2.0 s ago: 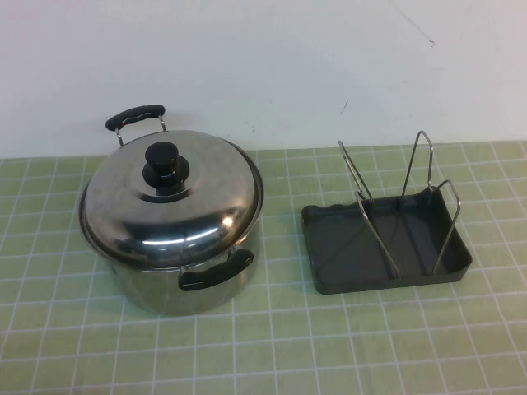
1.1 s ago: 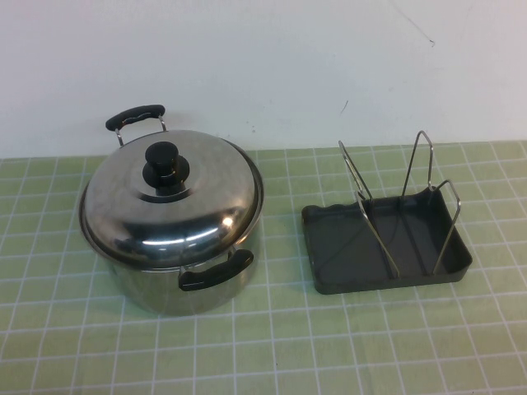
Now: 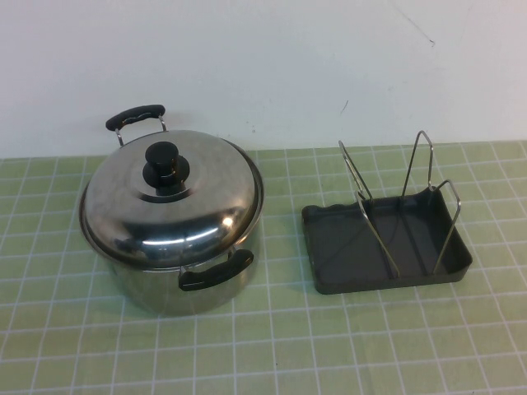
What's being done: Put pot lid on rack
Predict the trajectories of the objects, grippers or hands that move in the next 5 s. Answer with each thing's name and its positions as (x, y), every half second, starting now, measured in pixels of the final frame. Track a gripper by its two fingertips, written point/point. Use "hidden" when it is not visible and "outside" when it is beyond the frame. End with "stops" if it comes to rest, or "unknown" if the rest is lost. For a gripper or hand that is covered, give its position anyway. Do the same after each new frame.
steel pot lid with black knob: (170, 197) (170, 197) (170, 197) (170, 197) (170, 197) (175, 187) (210, 146) (310, 116) (386, 109) (387, 100) (425, 103)
robot's left gripper: outside outside outside (100, 107)/(124, 115) (139, 132)/(186, 149) (168, 148)/(191, 158) (170, 72)/(194, 82) (277, 34)/(302, 47) (328, 9)/(358, 20) (327, 2)/(357, 13) (353, 29)/(383, 49)
robot's right gripper: outside outside outside outside outside outside outside outside outside (500, 125)/(496, 148) (483, 113)/(481, 116)

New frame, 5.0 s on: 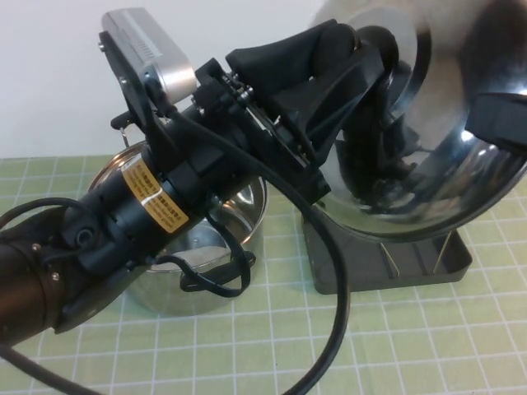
steel pot lid with black knob: (425, 103) (441, 115) (453, 108) (461, 101) (462, 91) (429, 103) (395, 145) (399, 169) (401, 173) stops
robot's left gripper: (353, 29)/(383, 49) (363, 57)/(419, 103) (362, 71)/(406, 103) (349, 72)/(408, 105) (320, 94)/(342, 105) (117, 188)/(117, 188) (81, 256)/(81, 256) (90, 255)/(90, 255) (80, 263)/(80, 263) outside outside
robot's right gripper: (483, 113)/(481, 116) (478, 124)/(478, 123) (477, 123)/(477, 122) (483, 110)/(484, 109) (479, 110)/(481, 108) (425, 140)/(427, 138) (393, 182)/(395, 180) (394, 192)/(406, 179) (434, 136)/(464, 110) outside outside

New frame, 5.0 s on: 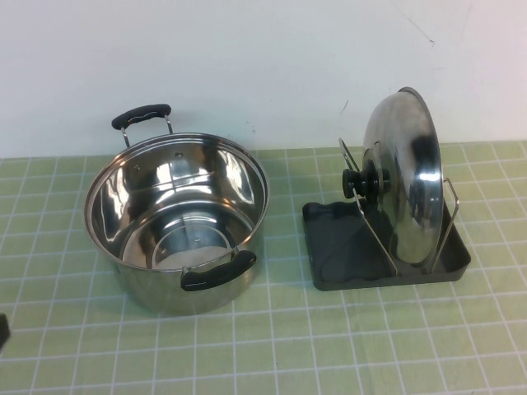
robot's left gripper: outside (40, 354)/(40, 354) (38, 354)/(38, 354) (22, 367)/(22, 367) outside outside stops

